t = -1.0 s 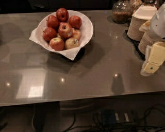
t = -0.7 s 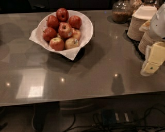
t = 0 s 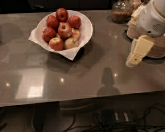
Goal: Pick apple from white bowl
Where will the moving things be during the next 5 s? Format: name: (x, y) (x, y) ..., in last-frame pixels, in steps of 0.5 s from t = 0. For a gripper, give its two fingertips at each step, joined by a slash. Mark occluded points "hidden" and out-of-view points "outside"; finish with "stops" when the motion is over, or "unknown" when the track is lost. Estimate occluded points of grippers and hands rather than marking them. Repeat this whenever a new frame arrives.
robot gripper: (128, 65)/(128, 24) (108, 51)/(112, 14) (93, 43)/(99, 8) (80, 39)/(86, 4) (76, 38)/(81, 3) (73, 40)/(75, 5) (69, 38)/(70, 11) (66, 36)/(66, 17) (64, 39)/(63, 20) (63, 38)/(62, 22) (64, 37)/(62, 22)

